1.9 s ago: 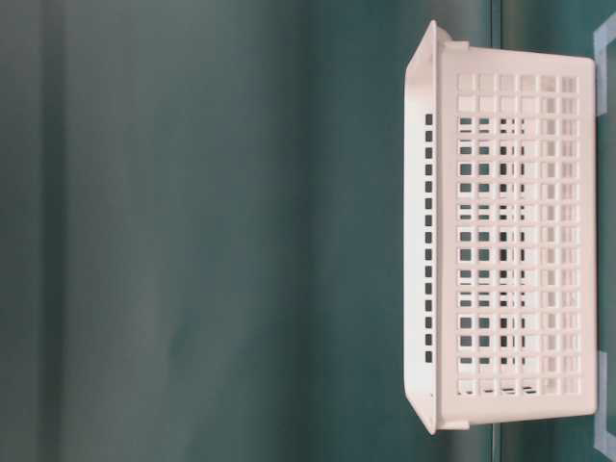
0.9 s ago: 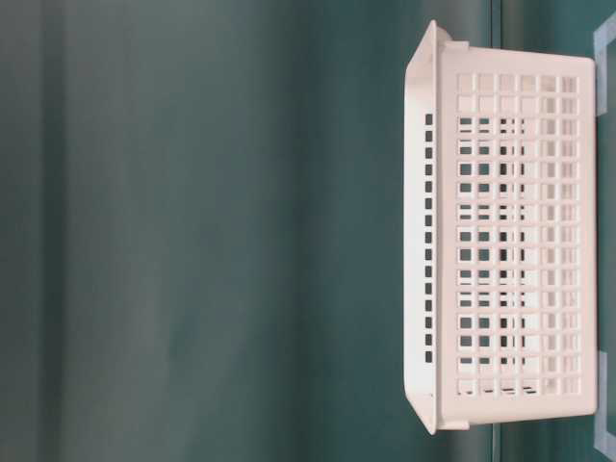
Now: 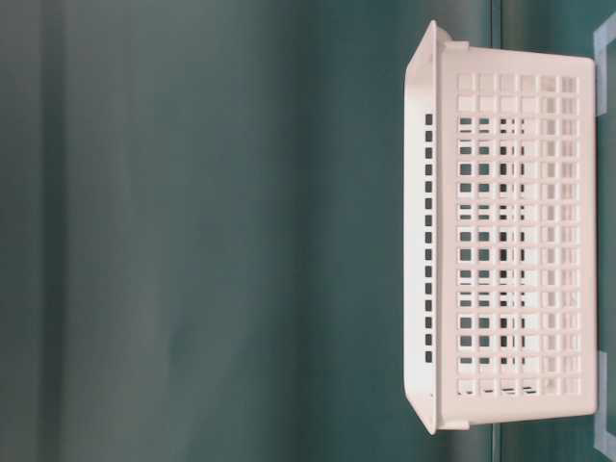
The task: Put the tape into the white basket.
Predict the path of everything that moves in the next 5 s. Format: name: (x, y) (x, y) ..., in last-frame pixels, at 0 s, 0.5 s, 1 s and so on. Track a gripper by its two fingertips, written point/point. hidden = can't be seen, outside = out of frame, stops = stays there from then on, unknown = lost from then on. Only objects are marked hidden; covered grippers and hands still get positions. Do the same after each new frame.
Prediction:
black robot gripper: outside outside outside outside (551, 63)/(581, 14) (597, 95)/(614, 61) (614, 120)/(614, 122) (614, 139)/(614, 149) (614, 142)/(614, 147) (614, 155)/(614, 158) (526, 163)/(530, 164)

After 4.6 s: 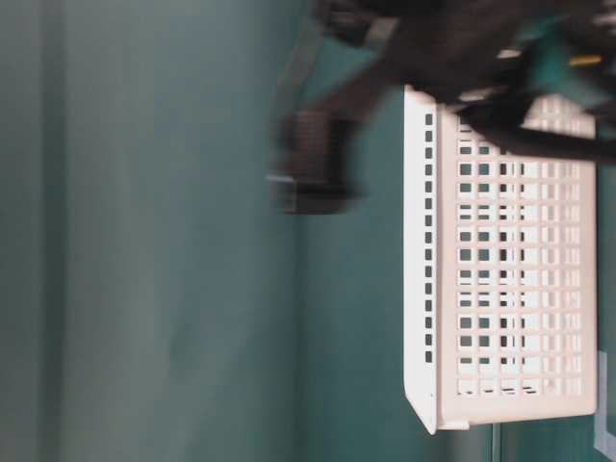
teal tape roll: hidden hidden (395, 167) (372, 163) (380, 157) (394, 149) (398, 147) (490, 144) (551, 143) stops
black robot gripper: (614, 159)/(614, 162) (501, 164)/(506, 165) (405, 168)/(414, 168) (379, 171)/(386, 172) (388, 165)/(394, 167) (405, 158)/(410, 159) (410, 157)/(414, 158) (409, 156)/(413, 159) (410, 154)/(412, 159) (385, 159)/(394, 172) (318, 175)/(327, 196)

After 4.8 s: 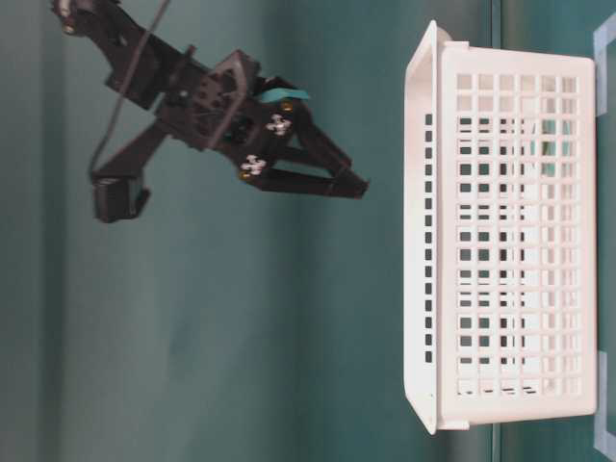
black robot gripper: (348, 167)/(366, 191) (265, 191)/(260, 206) (185, 214)/(160, 220) outside outside outside outside outside outside outside outside

